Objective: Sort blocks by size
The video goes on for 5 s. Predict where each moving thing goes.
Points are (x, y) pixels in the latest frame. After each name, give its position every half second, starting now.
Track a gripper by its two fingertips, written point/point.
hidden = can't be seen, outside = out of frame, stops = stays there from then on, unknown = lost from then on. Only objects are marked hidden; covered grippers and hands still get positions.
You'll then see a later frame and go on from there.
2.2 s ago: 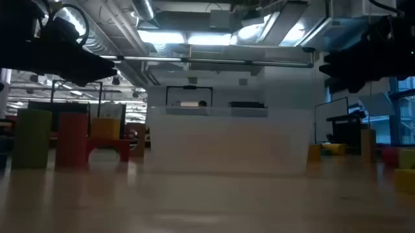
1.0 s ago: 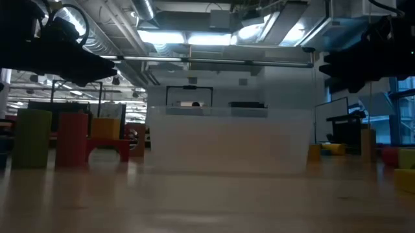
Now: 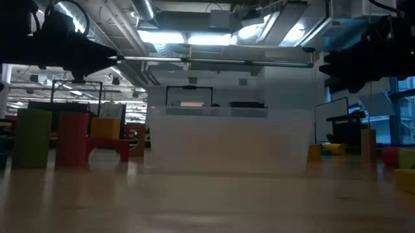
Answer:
robot's left gripper: (117, 62)/(117, 54) (124, 65)/(128, 58) (126, 95)/(129, 94) (115, 131)/(115, 135) (111, 138)/(111, 142) (116, 142)/(114, 146) (115, 146)/(115, 147) (125, 145)/(127, 145) (171, 111)/(173, 109) (198, 82)/(201, 80) (210, 104)/(213, 103)

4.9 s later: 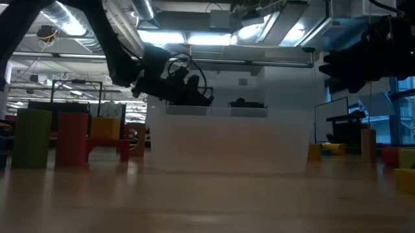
tall wooden block: (368, 146) (368, 146) (368, 146) (368, 146) (368, 146) (368, 146) (368, 145) (351, 132) (288, 93) (236, 81) (234, 102)
robot's left gripper: (208, 104)/(211, 102) (209, 114)/(213, 112) (207, 115)/(214, 112) (207, 115)/(215, 112) (212, 111)/(219, 109) (216, 110)/(222, 108) (216, 109)/(222, 108) (215, 85)/(221, 82) (185, 74)/(189, 70) (144, 86)/(146, 79) (133, 95)/(144, 88)
robot's right gripper: (323, 63)/(319, 72) (324, 62)/(319, 70) (339, 39)/(328, 52) (353, 25)/(337, 41) (361, 89)/(344, 93) (380, 130)/(357, 129) (375, 138)/(363, 136) (358, 125)/(353, 124) (282, 87)/(280, 85) (239, 78)/(239, 77) (234, 109)/(235, 108)

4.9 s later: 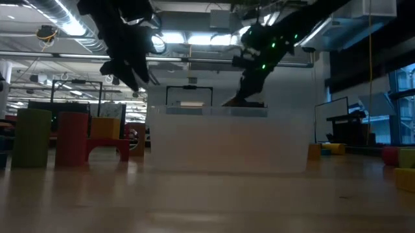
robot's left gripper: (137, 90)/(146, 83) (117, 114)/(132, 109) (122, 128)/(137, 123) (120, 149)/(135, 146) (119, 152)/(129, 151) (132, 141)/(137, 140) (164, 110)/(169, 108) (201, 101)/(206, 99) (205, 112)/(210, 110) (204, 113)/(212, 109) (204, 104)/(212, 101)
robot's right gripper: (234, 102)/(235, 101) (234, 120)/(235, 117) (231, 118)/(232, 115) (232, 110)/(233, 107) (238, 61)/(240, 59) (270, 43)/(269, 43) (296, 73)/(294, 73) (311, 90)/(308, 92) (317, 95)/(314, 98) (313, 102)/(312, 107) (315, 128)/(316, 131)

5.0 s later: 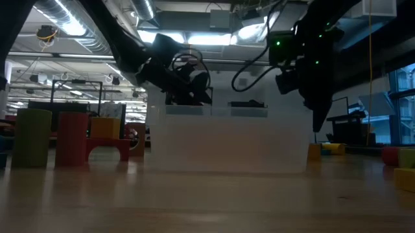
small orange block: (313, 153) (313, 153) (313, 153) (303, 131) (293, 109) (239, 96) hidden hidden hidden hidden hidden
robot's left gripper: (204, 104)/(212, 101) (204, 102)/(212, 100) (204, 102)/(212, 99) (186, 81)/(193, 79) (149, 74)/(148, 67) (130, 67)/(124, 55) (115, 78)/(105, 68) (120, 93)/(110, 86) (118, 111)/(108, 105) (115, 120)/(106, 115) (111, 130)/(101, 127)
robot's right gripper: (315, 128)/(316, 131) (311, 140)/(313, 142) (311, 154)/(313, 154) (313, 151)/(313, 151) (300, 112)/(299, 111) (237, 97)/(237, 97) (231, 109)/(231, 107) (241, 97)/(240, 96) (250, 98)/(248, 97) stops

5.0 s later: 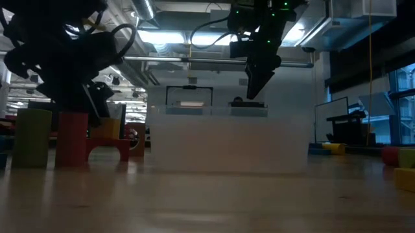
yellow-orange cube: (105, 128) (105, 128) (146, 116) (186, 103) hidden hidden hidden hidden hidden hidden hidden
green cylinder block: hidden hidden hidden hidden hidden hidden hidden hidden hidden (393, 146) (359, 114)
robot's left gripper: (111, 130)/(101, 127) (115, 129)/(109, 128) (166, 76)/(163, 73) (200, 81)/(203, 81) (206, 109)/(209, 111) (217, 90)/(224, 92) (224, 76)/(231, 78) (225, 76)/(231, 78) (224, 78)/(231, 80) (222, 65)/(228, 67) (193, 60)/(197, 61)
robot's right gripper: (252, 98)/(250, 98) (254, 94)/(252, 93) (278, 63)/(273, 64) (293, 51)/(287, 55) (319, 39)/(313, 47) (361, 58)/(362, 64) (397, 116)/(404, 113) outside outside outside (360, 125)/(363, 126)

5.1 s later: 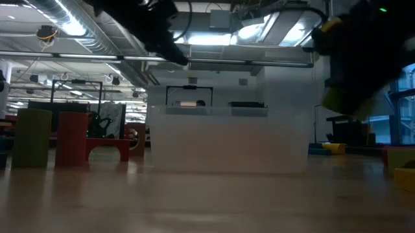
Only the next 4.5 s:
green cylinder block: (348, 104) (272, 85) (255, 87) hidden hidden hidden hidden hidden hidden hidden
wooden arch block: (136, 140) (136, 140) (136, 140) (136, 140) (136, 140) (136, 140) (136, 140) (139, 137) (159, 110) (184, 74)
robot's left gripper: (184, 64)/(187, 64) (162, 77)/(163, 77) (159, 77)/(160, 74) (131, 96)/(132, 92) (136, 108)/(137, 105) (137, 120)/(138, 118) (137, 123)/(138, 122) (140, 133)/(141, 133) (154, 102)/(154, 101) (190, 73)/(193, 69)
robot's right gripper: (342, 113)/(344, 114) (261, 91)/(263, 93) (253, 94)/(256, 96) (252, 93)/(257, 97) (252, 93)/(257, 97) (252, 93)/(257, 97) (252, 93)/(257, 97) (252, 94)/(257, 97) (264, 95)/(267, 96) (273, 104)/(274, 102)

